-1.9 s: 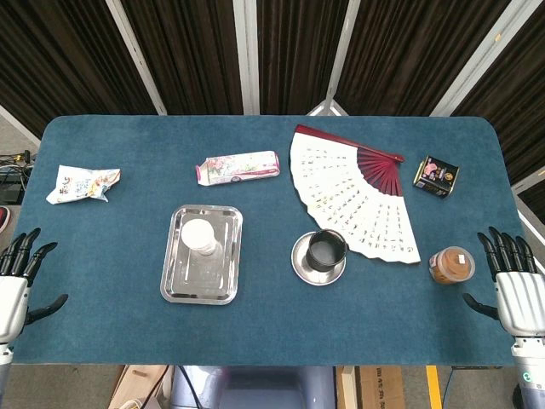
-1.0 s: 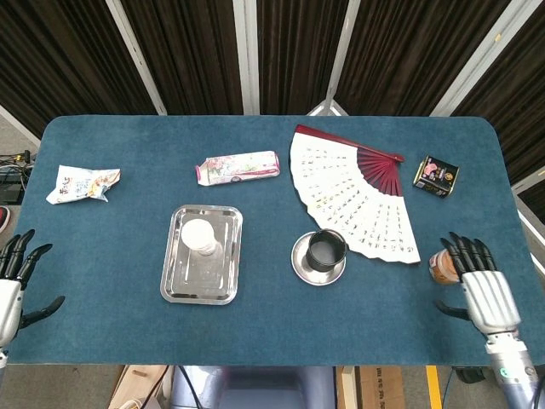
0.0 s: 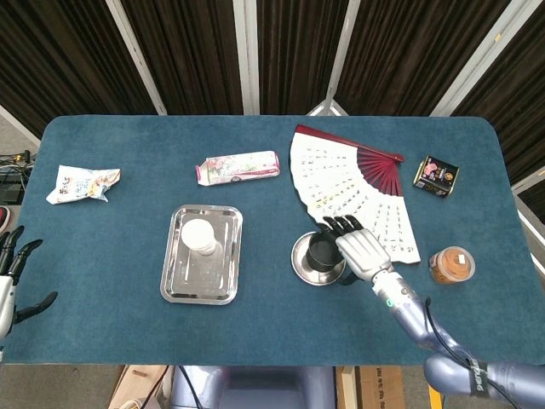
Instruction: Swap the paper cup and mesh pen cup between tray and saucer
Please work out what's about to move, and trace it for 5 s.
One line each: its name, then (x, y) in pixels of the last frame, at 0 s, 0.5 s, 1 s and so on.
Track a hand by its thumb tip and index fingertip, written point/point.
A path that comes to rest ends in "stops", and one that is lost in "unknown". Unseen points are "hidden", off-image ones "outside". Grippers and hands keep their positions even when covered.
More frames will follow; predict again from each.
black mesh pen cup: (326, 251) (326, 256) (304, 241) (272, 226) stops
white paper cup: (199, 237) (199, 237) (199, 237) (199, 237) (199, 237) (199, 237) (199, 237) (199, 237) (198, 238) (218, 250) (247, 269)
left robot hand: (57, 292)/(43, 240) (51, 292)/(34, 240) (47, 291)/(28, 238) (40, 286)/(20, 233) (41, 286)/(21, 232) (83, 283)/(74, 226) (151, 270)/(160, 212) (186, 263)/(199, 211) (200, 256)/(211, 217) (216, 265)/(229, 233) (245, 284)/(261, 253)
right robot hand: (339, 280)/(317, 224) (330, 274)/(314, 230) (311, 259)/(292, 216) (278, 244)/(261, 202) (283, 242)/(261, 192) (375, 266)/(364, 204) (428, 306)/(430, 243) (441, 312)/(446, 249) (443, 309)/(450, 247) (446, 306)/(457, 243) (450, 303)/(465, 240)

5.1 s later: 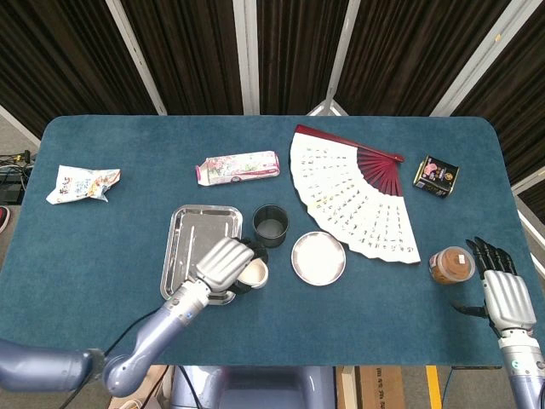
black mesh pen cup: (271, 226) (272, 220) (271, 225) (271, 225) (271, 225) (271, 225) (271, 225) (267, 224) (239, 225) (198, 237) (192, 242)
white paper cup: (252, 273) (268, 268) stops
left robot hand: (250, 288)/(267, 256) (260, 286)/(279, 249) (271, 299)/(295, 256) (290, 263)/(310, 215) (287, 244)/(303, 195) (276, 247)/(291, 201) (267, 248)/(289, 205) (262, 243)/(284, 206) (234, 244)/(254, 203) (194, 256)/(211, 214) (187, 260)/(203, 215)
right robot hand: (451, 302)/(466, 239) (456, 301)/(472, 238) (461, 298)/(479, 236) (466, 295)/(489, 235) (468, 295)/(491, 235) (466, 296)/(487, 236) (466, 296)/(487, 236) (464, 296)/(485, 236) (465, 296)/(487, 236) (464, 297)/(485, 236) (460, 297)/(479, 235)

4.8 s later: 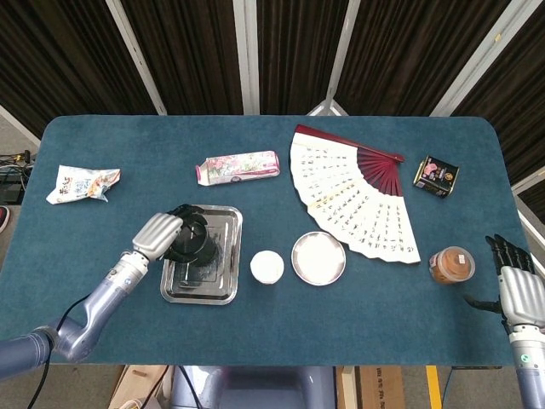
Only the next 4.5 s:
white paper cup: (267, 268) (267, 268) (267, 268) (267, 268) (267, 268) (267, 266) (295, 251) (319, 249) (327, 250) (326, 250)
left robot hand: (189, 260)/(206, 221) (183, 260)/(198, 206) (123, 284)/(122, 231) (101, 285)/(93, 234) (95, 280)/(86, 229) (95, 278)/(84, 228) (95, 277)/(85, 228) (97, 278)/(87, 228) (96, 278)/(87, 228) (83, 286)/(73, 235)
right robot hand: (464, 297)/(485, 236) (455, 297)/(469, 234) (370, 297)/(355, 236) (303, 306)/(274, 248) (282, 294)/(254, 240) (278, 284)/(258, 245) (301, 268)/(289, 231) (323, 266)/(314, 228) (336, 268)/(323, 219) (404, 268)/(405, 208)

